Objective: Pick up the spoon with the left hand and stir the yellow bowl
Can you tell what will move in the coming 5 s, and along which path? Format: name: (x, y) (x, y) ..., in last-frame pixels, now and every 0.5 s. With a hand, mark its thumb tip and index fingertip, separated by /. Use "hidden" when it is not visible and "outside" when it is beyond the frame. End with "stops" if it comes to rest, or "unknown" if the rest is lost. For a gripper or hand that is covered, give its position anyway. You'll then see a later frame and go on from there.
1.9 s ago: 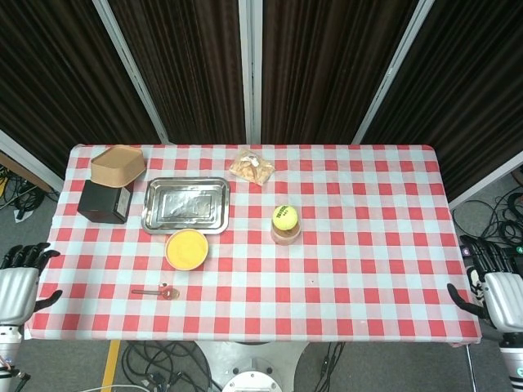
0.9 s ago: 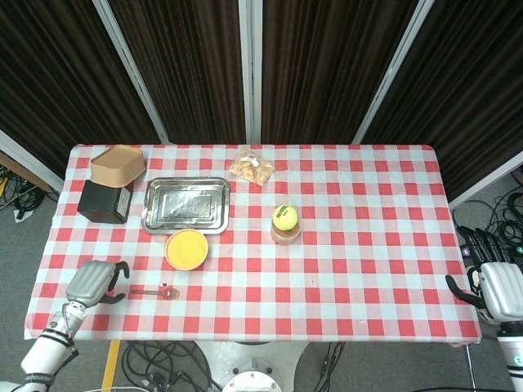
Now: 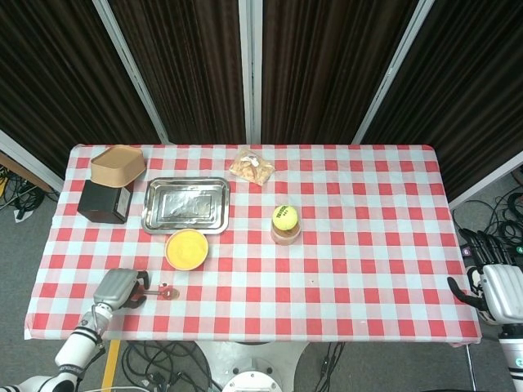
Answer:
metal spoon: (158, 293) (159, 294) (152, 277) (160, 253) (174, 249) (175, 247) (175, 248) (175, 248) (175, 244) (176, 237) (179, 242)
left robot hand: (145, 297)/(147, 288) (146, 295)/(148, 289) (138, 277)/(140, 271) (146, 252)/(148, 245) (160, 246)/(163, 239) (162, 245)/(167, 234) (162, 247)/(167, 237) (162, 246)/(165, 239) (162, 241)/(165, 235) (166, 234)/(170, 229) (170, 236)/(175, 230)
right robot hand: (449, 278)/(461, 229) (449, 278)/(462, 230) (452, 278)/(465, 229) (455, 278)/(468, 229) (457, 278)/(470, 229) (458, 278)/(473, 229) stops

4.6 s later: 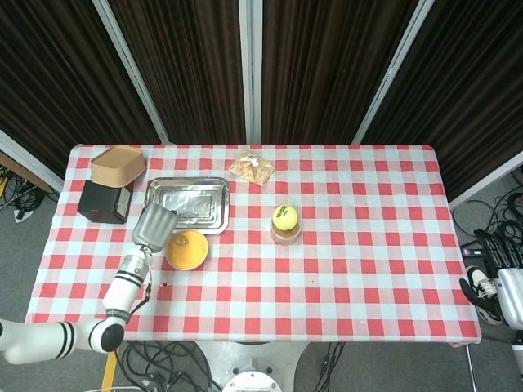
metal spoon: (176, 236) (180, 243) (182, 248) (178, 243) (177, 237) (183, 245) stops
left robot hand: (167, 233)/(171, 228) (171, 236)/(176, 231) (173, 238)/(178, 232) (168, 235)/(173, 230) (167, 233)/(173, 227) (175, 237)/(183, 230) (173, 240)/(181, 230) (168, 239)/(173, 230) (170, 238)/(177, 229) (173, 237)/(181, 230) (174, 236)/(183, 229)

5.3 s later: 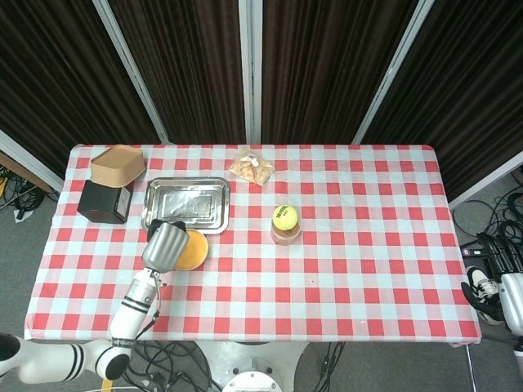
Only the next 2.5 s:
metal spoon: (181, 240) (183, 236) (186, 220) (186, 210) stops
left robot hand: (174, 234)/(183, 227) (174, 230)/(182, 224) (174, 220)/(179, 212) (171, 210)/(172, 197) (157, 211)/(156, 185) (138, 213)/(133, 177)

